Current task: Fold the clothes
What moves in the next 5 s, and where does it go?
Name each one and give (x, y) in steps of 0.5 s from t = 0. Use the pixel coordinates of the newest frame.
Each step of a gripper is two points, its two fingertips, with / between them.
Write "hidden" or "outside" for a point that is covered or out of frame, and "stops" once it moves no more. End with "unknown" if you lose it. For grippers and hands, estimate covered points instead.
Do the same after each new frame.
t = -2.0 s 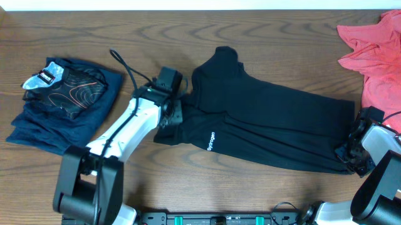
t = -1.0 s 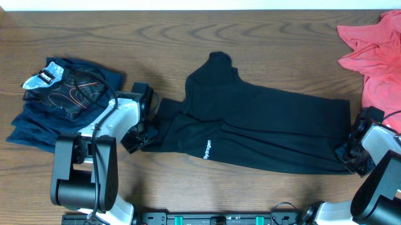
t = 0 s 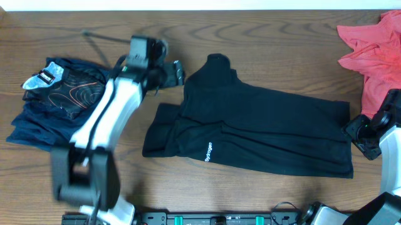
black polo shirt with white logo: (248, 126) (248, 126) (247, 124) (243, 120) (242, 119) (242, 119) (240, 120) (236, 130) (235, 135) stops
robot's left gripper: (163, 77)/(185, 73) (183, 75)/(201, 70) (201, 76)/(201, 76) (185, 67)/(185, 66) (184, 73)/(184, 73) (183, 74)/(184, 74) (183, 75)/(183, 75) (173, 106)/(173, 105) (161, 127)/(170, 125) (164, 110)/(180, 107) (179, 105)/(194, 104)
robot's right gripper: (348, 132)/(364, 148) (345, 131)/(361, 147) (346, 130)/(360, 145) (344, 103)/(358, 115) (323, 91)/(337, 100) (332, 93)/(337, 97) (335, 102)/(335, 102) (347, 130)/(347, 130) (350, 141)/(356, 144) (345, 140)/(353, 145) (343, 139)/(352, 144)

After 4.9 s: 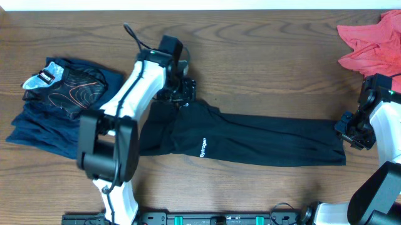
robot's left gripper: (174, 102)/(194, 101) (195, 107)/(196, 107) (204, 124)/(204, 125) (218, 139)/(219, 140) (190, 130)/(191, 131) (169, 116)/(171, 117) (166, 139)/(173, 139) (167, 135)/(176, 135) (164, 142)/(175, 142) (158, 132)/(174, 132) (149, 126)/(177, 125)
robot's right gripper: (343, 139)/(352, 145) (342, 138)/(352, 144) (343, 138)/(352, 144) (343, 138)/(352, 144) (342, 138)/(352, 144) (342, 138)/(352, 144) (337, 136)/(346, 142) (324, 136)/(331, 141) (327, 124)/(338, 130) (332, 132)/(351, 142) (324, 136)/(347, 147)

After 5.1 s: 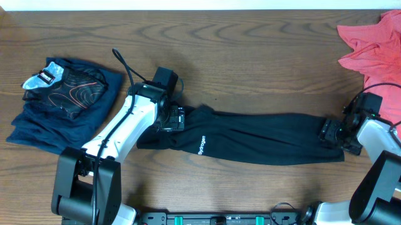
black polo shirt with white logo: (239, 135) (239, 135) (249, 129) (232, 131) stops
robot's right gripper: (323, 135)/(345, 146) (330, 136)/(330, 136) (330, 113)/(330, 114) (283, 110)/(284, 110) (266, 112)/(282, 113) (281, 122)/(294, 124) (250, 142)/(263, 142) (261, 143)/(271, 143) (255, 141)/(267, 141) (261, 141)/(262, 141) (265, 153)/(270, 153)

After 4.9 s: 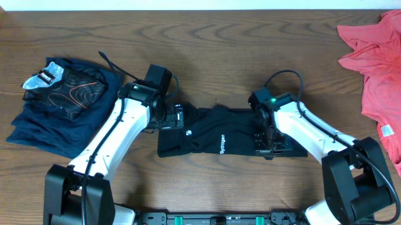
black polo shirt with white logo: (232, 131) (232, 131) (232, 131) (233, 131) (209, 128) (184, 126) (201, 126) (219, 126) (227, 127) (227, 127) (222, 127)
robot's left gripper: (147, 126)/(177, 123) (147, 126)/(177, 123) (150, 124)/(179, 122) (169, 132)/(191, 130) (161, 133)/(161, 133) (131, 118)/(132, 117) (198, 110)/(199, 110) (234, 119)/(237, 119) (217, 111)/(236, 117) (168, 90)/(189, 89) (169, 91)/(189, 91)
robot's right gripper: (269, 155)/(269, 155) (249, 138)/(260, 139) (263, 123)/(283, 125) (273, 124)/(295, 127) (283, 122)/(304, 125) (305, 121)/(327, 128) (305, 121)/(328, 128) (304, 122)/(327, 127) (290, 116)/(312, 120) (247, 142)/(268, 139) (242, 145)/(242, 145)

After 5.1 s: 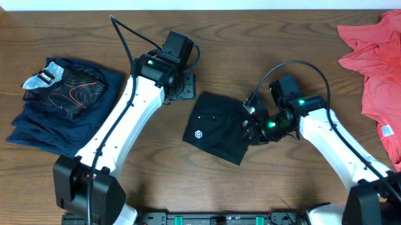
black polo shirt with white logo: (221, 127) (219, 129) (221, 131) (221, 131) (221, 132) (221, 135) (221, 135) (213, 128) (171, 93) (124, 64) (77, 71)
robot's left gripper: (169, 91)/(189, 91) (168, 93)/(188, 92) (167, 96)/(189, 96) (190, 97)/(210, 100) (188, 126)/(205, 127) (178, 118)/(204, 114) (191, 97)/(214, 107) (208, 120)/(223, 126) (204, 110)/(206, 110) (115, 50)/(116, 49) (51, 67)/(52, 65)
robot's right gripper: (237, 140)/(237, 140) (234, 152)/(234, 152) (260, 151)/(271, 150) (243, 123)/(247, 123) (249, 131)/(254, 131) (256, 105)/(265, 105) (259, 117)/(274, 117) (263, 116)/(278, 116) (266, 117)/(281, 118) (278, 116)/(293, 118) (278, 117)/(294, 119)

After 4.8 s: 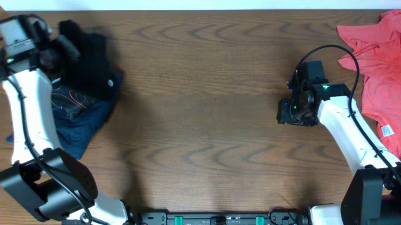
black polo shirt with white logo: (83, 61) (66, 85) (68, 89) stops
robot's left gripper: (71, 55)/(72, 54) (29, 96)/(42, 76) (57, 76)/(82, 58) (116, 84)/(151, 82) (105, 127)/(145, 133) (104, 154)/(143, 159) (105, 157)/(143, 162) (105, 157)/(143, 162) (105, 157)/(143, 162) (100, 147)/(136, 144) (107, 128)/(140, 126)
robot's right gripper: (278, 117)/(294, 119) (278, 118)/(294, 120) (266, 91)/(294, 95) (296, 85)/(329, 92) (313, 124)/(350, 133) (309, 149)/(345, 158) (308, 122)/(344, 127) (299, 123)/(333, 126) stops

